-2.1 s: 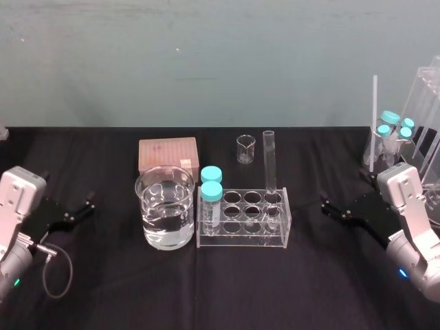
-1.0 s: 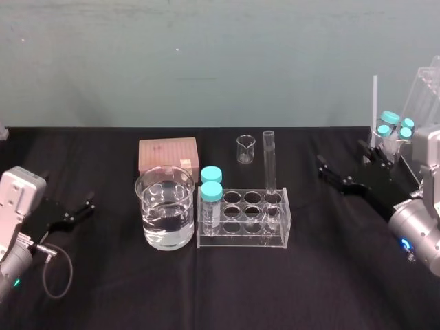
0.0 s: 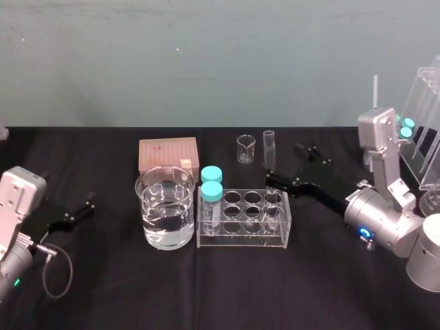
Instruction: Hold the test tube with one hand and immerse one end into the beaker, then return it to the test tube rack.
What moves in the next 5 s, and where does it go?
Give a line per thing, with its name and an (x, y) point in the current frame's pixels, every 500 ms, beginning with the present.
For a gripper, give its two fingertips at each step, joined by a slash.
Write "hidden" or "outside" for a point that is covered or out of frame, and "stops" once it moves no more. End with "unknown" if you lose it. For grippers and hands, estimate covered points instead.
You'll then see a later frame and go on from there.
glass test tube: (271, 179) (271, 179) (271, 179) (271, 179) (271, 179) (271, 178) (271, 175) (271, 171) (272, 167) (280, 144) (289, 117)
robot's right gripper: (260, 163)/(292, 146) (251, 167)/(281, 150) (248, 165)/(278, 148) (247, 165)/(277, 148) (253, 161)/(271, 151) (259, 158)/(267, 154) (258, 155)/(266, 151) (259, 151)/(267, 146) (261, 146)/(268, 141) (266, 136)/(274, 131) (274, 99)/(282, 94)

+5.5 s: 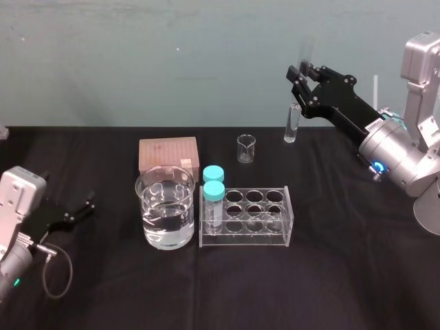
glass test tube: (298, 90) (299, 91) (299, 92) (298, 93) (290, 93) (283, 92) (246, 92) (185, 104) (167, 129) (164, 139) (161, 149)
robot's right gripper: (289, 67)/(298, 63) (294, 67)/(303, 63) (292, 69)/(301, 65) (288, 72)/(297, 68) (289, 75)/(298, 71) (287, 78)/(295, 74) (234, 61)/(242, 56) (159, 82)/(167, 75) (154, 117)/(161, 111) (148, 133)/(154, 126) (147, 133)/(153, 127)

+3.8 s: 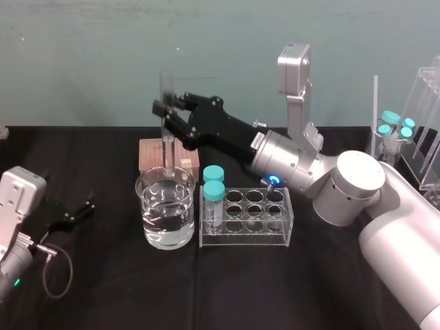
glass test tube: (168, 124) (165, 135) (162, 145) (161, 152) (163, 154) (164, 157) stops
robot's right gripper: (153, 104)/(160, 97) (150, 130)/(156, 123) (148, 133)/(154, 126) (145, 136)/(151, 130) (147, 142)/(153, 136) (150, 141)/(156, 134) stops

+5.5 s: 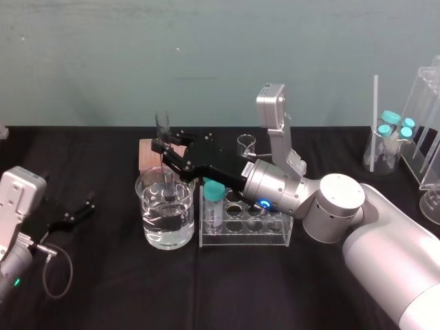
glass test tube: (166, 157) (166, 157) (164, 157) (165, 158) (165, 159) (166, 151) (174, 120) (205, 88) (258, 94) (280, 127) (282, 144)
robot's right gripper: (151, 141)/(157, 134) (151, 142)/(157, 135) (149, 142)/(155, 135) (150, 143)/(156, 136) (150, 143)/(156, 136) (151, 139)/(157, 132) (155, 112)/(161, 104) (187, 65)/(194, 57) (256, 67)/(264, 62) (270, 110)/(278, 105) (273, 126)/(281, 121)

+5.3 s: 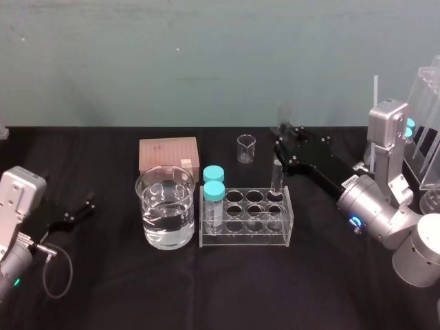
glass test tube: (280, 148) (280, 154) (279, 158) (277, 162) (277, 167) (275, 172) (274, 175) stops
robot's right gripper: (270, 129)/(278, 124) (269, 134)/(277, 130) (268, 138)/(276, 134) (266, 142)/(274, 137) (267, 147)/(274, 143) (264, 151)/(272, 147) (264, 155)/(272, 151) (265, 158)/(273, 154) (265, 158)/(273, 154) (257, 161)/(278, 149) (264, 148)/(298, 131)

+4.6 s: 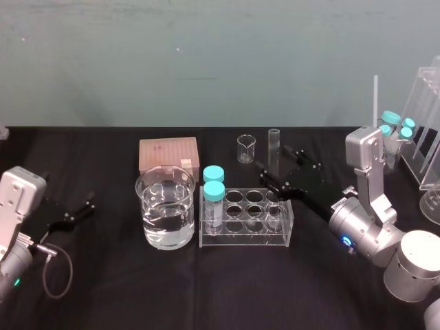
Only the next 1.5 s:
robot's right gripper: (255, 162)/(280, 148) (273, 140)/(309, 123) (325, 152)/(365, 141) (319, 160)/(357, 150)

